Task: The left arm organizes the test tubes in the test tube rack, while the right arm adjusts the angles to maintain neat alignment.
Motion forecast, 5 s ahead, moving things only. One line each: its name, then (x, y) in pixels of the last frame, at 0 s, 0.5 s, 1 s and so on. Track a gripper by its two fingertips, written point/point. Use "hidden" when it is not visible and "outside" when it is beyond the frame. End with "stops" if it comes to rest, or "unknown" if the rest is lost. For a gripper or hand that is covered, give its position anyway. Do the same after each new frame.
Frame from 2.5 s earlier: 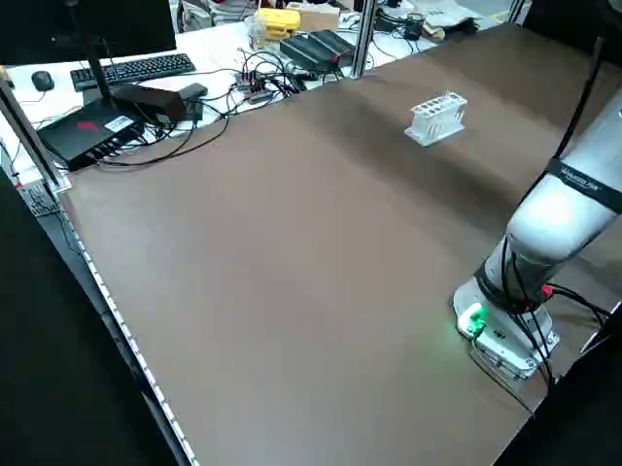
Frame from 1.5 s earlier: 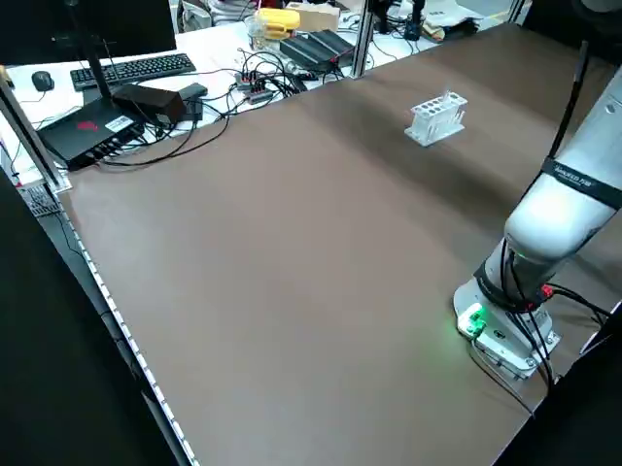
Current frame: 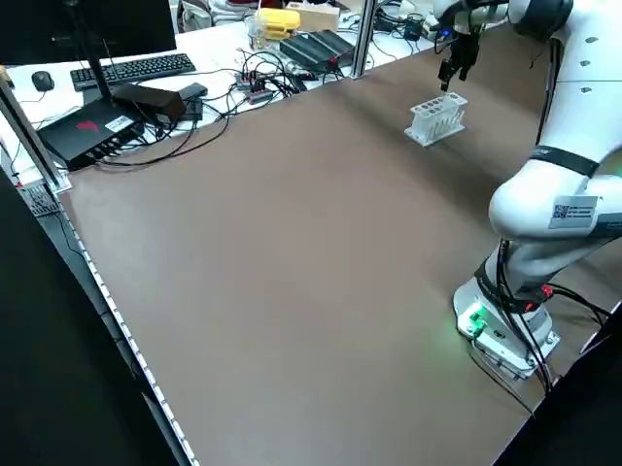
left gripper: (443, 90)/(462, 81) (444, 97)/(460, 88) (445, 99)/(458, 92) (445, 102)/(455, 95) stops

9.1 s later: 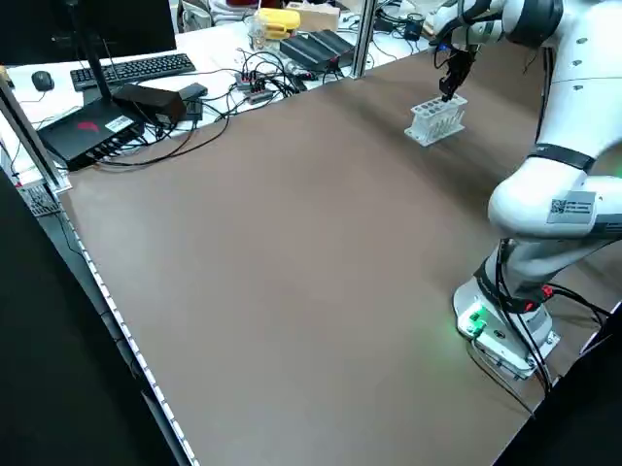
clear test tube: (443, 107) (443, 106) (443, 105) (445, 101) (446, 96) (449, 92) (451, 88) (453, 84) (453, 81) (450, 79) (446, 77)
left gripper: (443, 102)/(449, 98) (444, 100)/(449, 96) (444, 98)/(450, 94) (446, 93)/(451, 90) (447, 87)/(452, 84) (450, 83)/(455, 80) (453, 79)/(458, 76) (455, 75)/(461, 72) (456, 72)/(461, 69) (453, 70)/(458, 67) (450, 68)/(455, 65)

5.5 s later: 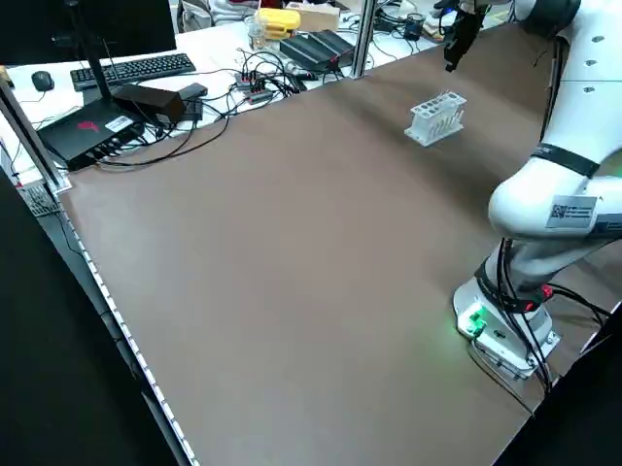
clear test tube: (445, 81) (444, 83) (444, 86) (443, 89) (442, 91) (442, 94) (441, 96) stops
left gripper: (447, 71)/(452, 69) (446, 73)/(451, 70) (445, 76)/(450, 73) (443, 79)/(450, 75) (442, 81)/(450, 76) (440, 83)/(450, 77) (434, 75)/(447, 69) (425, 59)/(441, 54) (416, 42)/(436, 38) (399, 33)/(422, 30) (378, 25)/(406, 26)

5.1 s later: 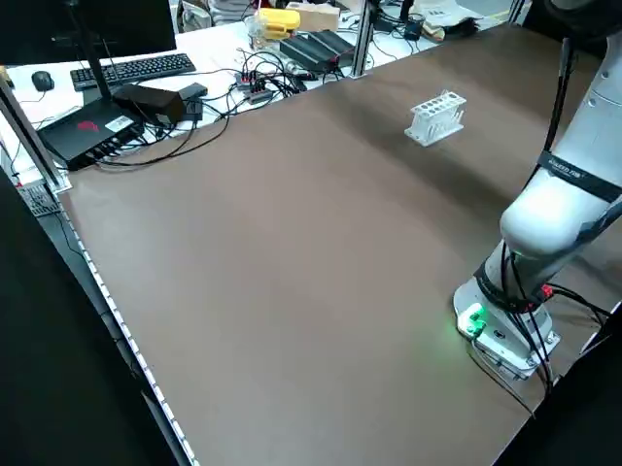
left gripper: (372, 23)/(401, 24) (347, 19)/(378, 20) (323, 15)/(355, 16) (299, 12)/(333, 13) (294, 17)/(326, 16) (301, 22)/(333, 18) (308, 27)/(340, 19) (315, 32)/(347, 21) stops
right gripper: outside outside outside (482, 26)/(509, 33) (464, 36)/(492, 47) (455, 50)/(480, 61) (446, 64)/(468, 76) (437, 78)/(457, 89) (436, 79)/(454, 90) (435, 81)/(451, 91) (434, 83)/(449, 92)

